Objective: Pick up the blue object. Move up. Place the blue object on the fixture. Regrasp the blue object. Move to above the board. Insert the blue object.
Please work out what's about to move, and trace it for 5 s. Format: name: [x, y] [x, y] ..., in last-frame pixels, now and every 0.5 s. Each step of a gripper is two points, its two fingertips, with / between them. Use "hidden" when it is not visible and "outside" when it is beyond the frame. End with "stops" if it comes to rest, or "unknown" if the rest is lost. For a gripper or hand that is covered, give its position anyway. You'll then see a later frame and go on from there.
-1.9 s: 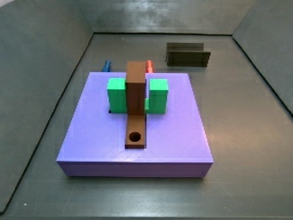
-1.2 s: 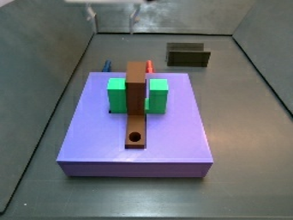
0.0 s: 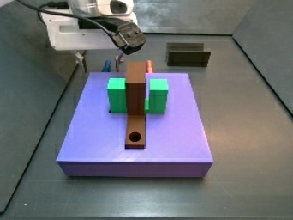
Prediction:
blue peg: [105, 71] [105, 71] [103, 71] [100, 70] [98, 70] [99, 67] [102, 56] [112, 48] [129, 44] [140, 38] [150, 35]
gripper: [117, 71]/[86, 73] [117, 78]/[87, 79] [108, 78]/[94, 79] [106, 77]/[92, 78] [105, 77]/[92, 78] [106, 76]/[93, 76] [104, 59]/[90, 60] [119, 54]/[105, 53] [138, 46]/[124, 46] [148, 39]/[135, 40] [157, 36]/[143, 37]

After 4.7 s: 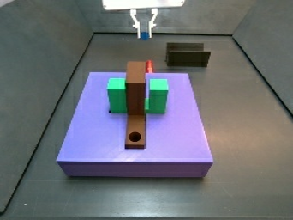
blue peg: [144, 36] [154, 34] [168, 27] [178, 21] [190, 22] [190, 33] [190, 40] [189, 47] stops
gripper: [152, 37]/[138, 38] [161, 34]/[147, 36] [177, 25]/[163, 27] [186, 19]/[173, 20] [199, 20]/[185, 21] [198, 31]/[185, 32] [197, 43]/[184, 44] [196, 46]/[183, 47] [195, 46]/[182, 47] [203, 46]/[173, 48] [218, 30]/[186, 35]

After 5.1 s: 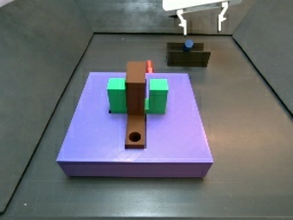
gripper: [218, 30]/[187, 35] [214, 30]/[183, 27] [218, 26]/[188, 24] [211, 26]/[182, 22] [213, 25]/[183, 25] [209, 26]/[179, 29] [205, 38]/[176, 42] [201, 45]/[173, 49] [192, 46]/[179, 48] stops

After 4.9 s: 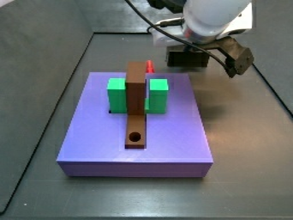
blue peg: [188, 47] [190, 31] [196, 4] hidden hidden hidden hidden hidden [152, 47] [139, 84] [134, 96]
gripper: [195, 45]/[182, 47] [194, 47]/[181, 49] [203, 6]/[188, 9] outside outside outside outside outside [174, 28]/[135, 28] [152, 78]/[120, 77] [146, 94]/[116, 92]

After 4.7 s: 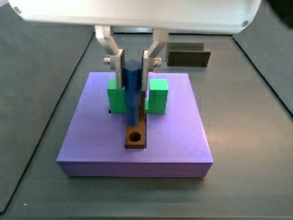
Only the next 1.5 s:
blue peg: [133, 92] [135, 100] [136, 108] [137, 117]
gripper: [147, 86]/[116, 84] [146, 96]/[117, 94] [150, 100]/[121, 98] [151, 111]/[123, 110]

